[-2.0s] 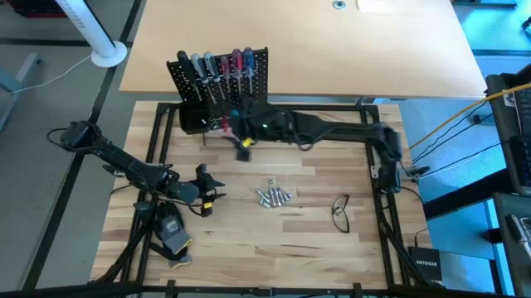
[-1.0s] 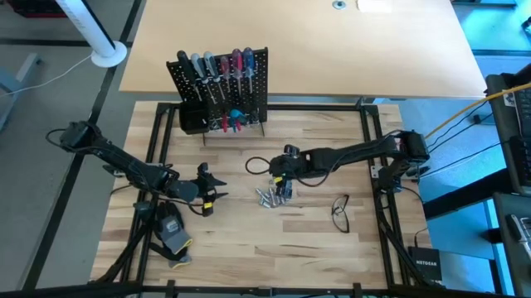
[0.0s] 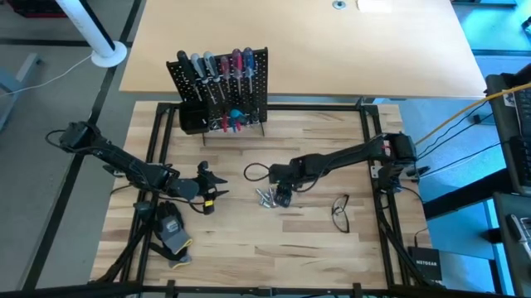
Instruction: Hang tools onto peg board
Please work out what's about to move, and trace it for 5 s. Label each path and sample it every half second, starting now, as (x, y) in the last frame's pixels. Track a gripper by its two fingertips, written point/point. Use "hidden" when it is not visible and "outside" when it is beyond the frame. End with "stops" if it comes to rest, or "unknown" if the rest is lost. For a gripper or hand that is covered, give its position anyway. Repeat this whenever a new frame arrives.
short chrome socket: (266, 204) (266, 204) (266, 204) (264, 209) (260, 216) (255, 226) (249, 238) (247, 248) (247, 256) (249, 264) (255, 267)
robot's left gripper: (227, 183)/(229, 190) (227, 182)/(229, 190) (227, 182)/(229, 190) (227, 183)/(229, 190) (227, 182)/(229, 190) (228, 182)/(230, 190) (238, 219)/(235, 227) (242, 247)/(238, 255) (244, 254)/(240, 261) (245, 254)/(241, 262) (248, 248)/(245, 256)
robot's right gripper: (279, 193)/(284, 183) (290, 195)/(295, 186) (288, 197)/(294, 188) (294, 193)/(294, 191) (288, 195)/(290, 191) (282, 206)/(284, 193) (282, 217)/(283, 203) (279, 226)/(282, 212) (276, 229)/(279, 215) (275, 236)/(278, 222) (258, 248)/(261, 234)

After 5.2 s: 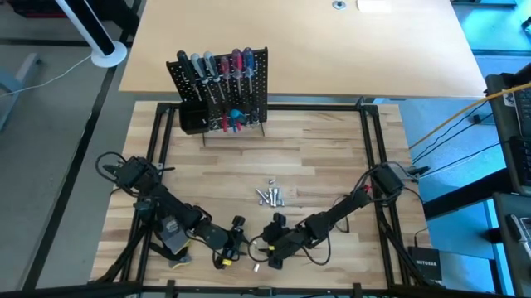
short chrome socket: (256, 267) (257, 267) (255, 267) (250, 265) (244, 262) (236, 259) (228, 256) (218, 252) (208, 248) (197, 244) hidden
chrome socket: hidden hidden hidden hidden (223, 172) (213, 154) (201, 130) (192, 112) stops
robot's left gripper: (250, 245)/(247, 253) (250, 245)/(247, 253) (247, 247)/(244, 256) (236, 252)/(233, 260) (219, 238)/(218, 247) (219, 232)/(218, 240) (224, 224)/(223, 233) (225, 222)/(224, 231) (220, 225)/(219, 234) (193, 240)/(195, 247) (191, 240)/(195, 246)
robot's right gripper: (259, 248)/(261, 234) (257, 241)/(260, 227) (256, 237)/(258, 228) (257, 233)/(257, 230) (228, 188)/(230, 185) (205, 121)/(207, 118) (198, 111)/(202, 105) (222, 134)/(225, 122) (260, 181)/(262, 169) (268, 200)/(270, 190) (268, 201)/(270, 190)

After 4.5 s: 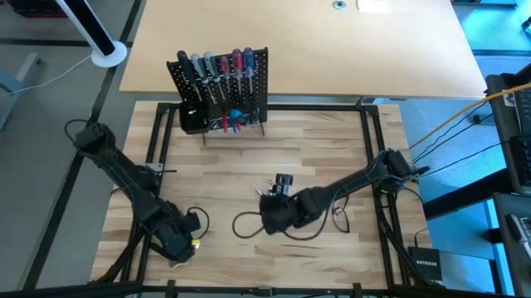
short chrome socket: (197, 244) hidden hidden hidden hidden hidden hidden hidden hidden hidden (189, 115)
robot's left gripper: (193, 240)/(195, 247) (191, 240)/(195, 246) (195, 235)/(198, 242) (195, 236)/(197, 243) (197, 238)/(199, 245) (198, 238)/(198, 241) (212, 204)/(213, 207) (202, 117)/(204, 119) (195, 105)/(202, 112) (206, 124)/(211, 134) (220, 166)/(221, 177)
robot's right gripper: (268, 200)/(270, 190) (268, 201)/(270, 190) (266, 201)/(268, 191) (265, 201)/(268, 191) (265, 202)/(267, 191) (265, 206)/(267, 195) (273, 234)/(275, 222) (273, 216)/(276, 206) (271, 196)/(274, 186) (285, 191)/(287, 182) (292, 199)/(293, 189)

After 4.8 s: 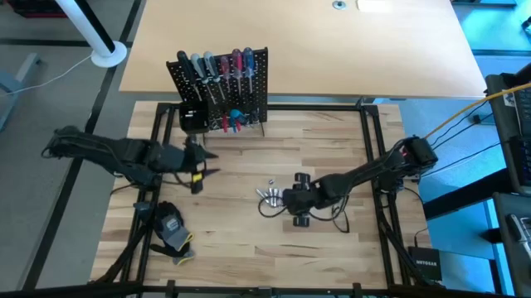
short chrome socket: (283, 202) hidden hidden hidden hidden (230, 149) (200, 118) (194, 122) (188, 125) stops
robot's left gripper: (218, 156)/(220, 167) (219, 173)/(220, 184) (219, 176)/(220, 187) (219, 176)/(220, 186) (219, 178)/(220, 189) (206, 187)/(207, 197) (204, 188)/(205, 198) (204, 187)/(206, 197) (212, 190)/(213, 200) (219, 179)/(221, 189) (219, 171)/(222, 180)
robot's right gripper: (289, 206)/(290, 196) (286, 205)/(287, 194) (282, 211)/(282, 199) (284, 207)/(284, 200) (281, 194)/(282, 188) (228, 146)/(230, 140) (198, 114)/(201, 108) (202, 119)/(208, 105) (270, 176)/(269, 159) (277, 193)/(280, 179) (278, 197)/(286, 188)

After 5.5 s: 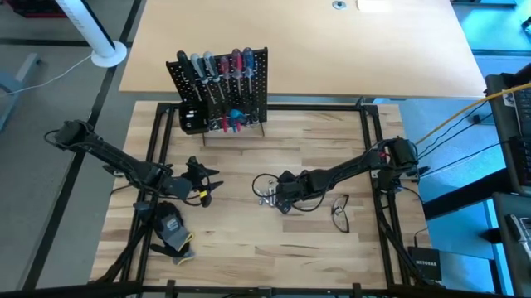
long chrome socket: hidden hidden hidden hidden (216, 123) (204, 111) (197, 116) (198, 124) stops
robot's left gripper: (220, 173)/(223, 181) (220, 172)/(223, 181) (220, 173)/(223, 181) (217, 185)/(219, 194) stops
robot's right gripper: (284, 198)/(292, 188) (293, 197)/(301, 189) (298, 192)/(299, 191) (266, 179)/(267, 177) (223, 132)/(224, 130) (201, 110)/(202, 108) (196, 113)/(200, 105) (247, 148)/(250, 136) (277, 192)/(282, 183) (272, 198)/(280, 192) (278, 198)/(285, 192)

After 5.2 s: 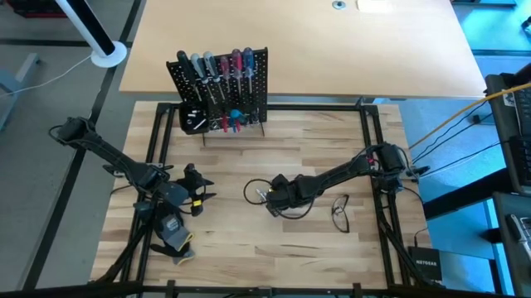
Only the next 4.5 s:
long chrome socket: hidden hidden hidden (212, 123) (202, 113) (197, 112) (196, 117) stops
robot's right gripper: (281, 197)/(285, 193) (279, 189)/(280, 187) (236, 161)/(237, 159) (214, 117)/(215, 115) (201, 107)/(203, 105) (200, 114)/(206, 105) (231, 157)/(234, 146) (268, 197)/(272, 186) (272, 201)/(279, 194) (271, 200)/(279, 193)

